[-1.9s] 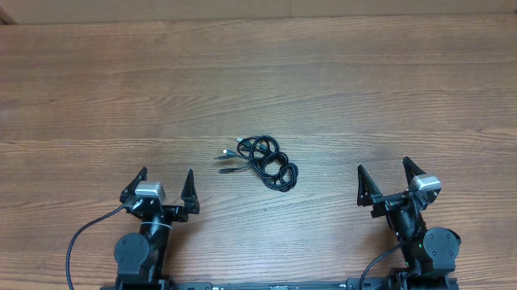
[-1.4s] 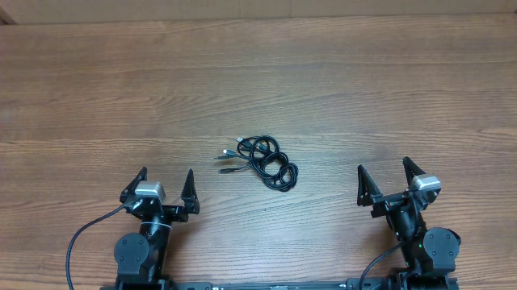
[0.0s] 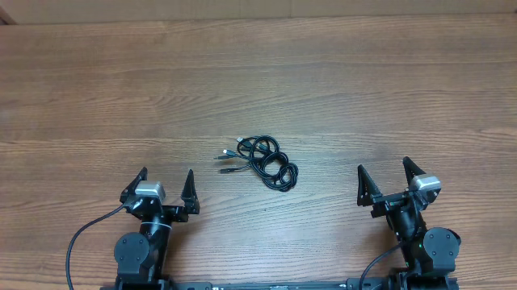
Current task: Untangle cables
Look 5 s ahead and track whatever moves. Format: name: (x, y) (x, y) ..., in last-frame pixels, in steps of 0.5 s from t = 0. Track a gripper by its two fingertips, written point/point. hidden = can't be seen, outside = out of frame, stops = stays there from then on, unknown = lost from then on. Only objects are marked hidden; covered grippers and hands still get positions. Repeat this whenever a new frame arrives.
robot's left gripper: (147, 169)/(190, 171) (150, 172)/(191, 173) (163, 164)/(201, 165) (175, 162)/(211, 166) (187, 158)/(220, 168) (188, 158)/(221, 167) (189, 158)/(222, 167) (191, 157)/(223, 167) (194, 157)/(226, 167) (210, 155)/(237, 167) (200, 183)/(229, 173)

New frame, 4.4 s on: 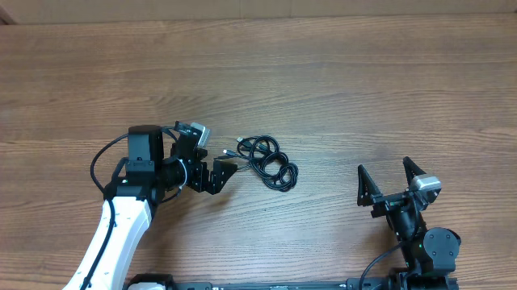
tangled black cable bundle: (265, 162) (265, 162) (265, 162) (265, 162) (265, 162) (265, 162) (267, 167) (271, 165) (275, 159) (280, 153) (289, 150)
robot's left gripper: (207, 154)/(235, 167) (201, 180)/(231, 176) (218, 192)/(252, 181) (237, 175)/(271, 159) (234, 178)/(269, 163) (237, 179)/(267, 166) (250, 181)/(269, 173) (254, 176)/(254, 176) (243, 154)/(244, 154) (248, 172)/(248, 172) (258, 166)/(259, 166)
robot's right gripper: (362, 166)/(402, 159) (362, 166)/(402, 159) (362, 166)/(402, 159) (362, 166)/(402, 159) (362, 166)/(402, 159) (362, 166)/(402, 159) (362, 166)/(402, 159) (362, 166)/(402, 159) (362, 166)/(402, 159) (352, 172)/(383, 162) (347, 180)/(374, 168)

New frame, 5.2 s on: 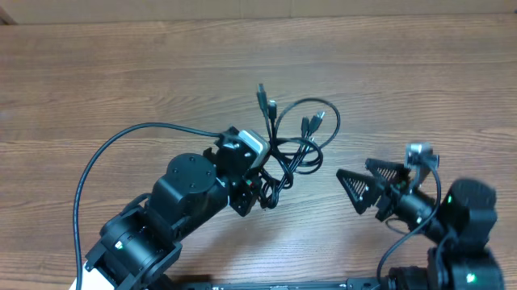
tangled black cable bundle: (292, 149) (289, 137) (296, 150) (304, 162) (311, 175) (306, 163) (302, 158) (310, 187) (319, 222) (303, 190) (297, 186)
robot's left gripper: (266, 154)/(266, 154) (274, 149)/(274, 149) (288, 171)/(288, 171) (291, 178)/(292, 179) (294, 174)/(294, 175) (284, 150)/(284, 150) (283, 148)/(284, 149) (299, 175)/(300, 176) (313, 206)/(313, 206) (288, 177)/(289, 177) (285, 172)/(285, 172)
robot's right gripper: (339, 171)/(364, 162) (330, 194)/(332, 168) (329, 178)/(337, 161) (334, 168)/(334, 168) (339, 169)/(339, 169) (345, 176)/(345, 176) (328, 176)/(348, 157) (332, 166)/(353, 162) (343, 161)/(372, 165) (345, 163)/(376, 167) (326, 183)/(343, 159)

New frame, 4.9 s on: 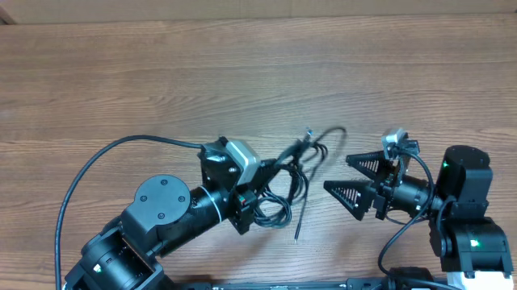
tangled black cable bundle: (292, 180) (315, 209) (322, 216) (300, 202) (279, 188) (284, 171) (326, 168) (339, 170) (334, 166) (331, 163) (330, 160)
robot's left gripper: (278, 166)/(278, 166) (315, 194)/(315, 194) (321, 204)/(321, 205) (298, 184)/(298, 184) (266, 165)/(266, 165) (274, 151)/(274, 151) (314, 144)/(314, 144) (332, 147)/(332, 147) (330, 140)/(339, 150) (314, 145)/(345, 174) (303, 155)/(338, 171)
robot's right gripper: (326, 183)/(345, 159) (331, 175)/(354, 163) (348, 165)/(381, 170) (360, 167)/(395, 176) (336, 162)/(360, 161) (332, 161)/(341, 164) (331, 167)/(335, 168) (331, 174)/(332, 173) (332, 172)/(332, 172) (344, 158)/(344, 158) (366, 125)/(366, 125)

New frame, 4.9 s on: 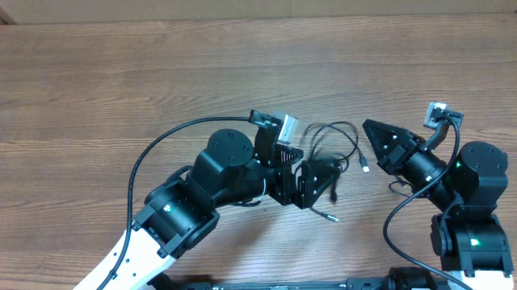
tangled black cable bundle: (331, 161) (326, 157) (326, 157) (326, 157) (326, 157) (324, 159) (318, 181) (332, 226) (334, 228) (334, 227) (337, 233)
robot's left gripper: (304, 155)/(338, 172) (268, 159)/(308, 175) (275, 150)/(309, 166) (290, 140)/(318, 154) (297, 145)/(312, 153) (303, 152)/(304, 153) (296, 164)/(296, 164) (314, 200)/(314, 201) (321, 203)/(321, 204) (323, 205)/(323, 205) (328, 214)/(328, 214)
robot's right gripper: (366, 124)/(366, 124) (364, 149)/(386, 166) (376, 153)/(405, 177) (371, 153)/(400, 178) (371, 152)/(400, 177) (365, 155)/(394, 175) (336, 176)/(359, 168) (331, 215)/(337, 192) (332, 215)/(333, 210) (330, 225)/(334, 198) (332, 212)/(332, 211)

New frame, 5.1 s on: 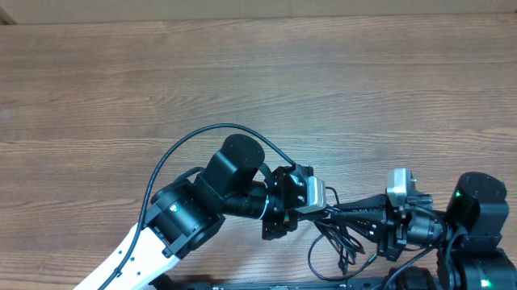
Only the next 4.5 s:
tangled black cable bundle: (338, 234) (334, 232) (331, 227) (330, 230) (330, 230) (326, 219) (322, 216) (322, 220) stops
robot's left gripper: (328, 213)/(328, 214) (324, 208)/(325, 221) (302, 205)/(307, 218) (307, 197)/(313, 211) (311, 207)/(311, 207) (299, 189)/(299, 189) (279, 166)/(280, 166) (262, 164)/(292, 169) (269, 175)/(298, 215) (293, 196)/(307, 253)

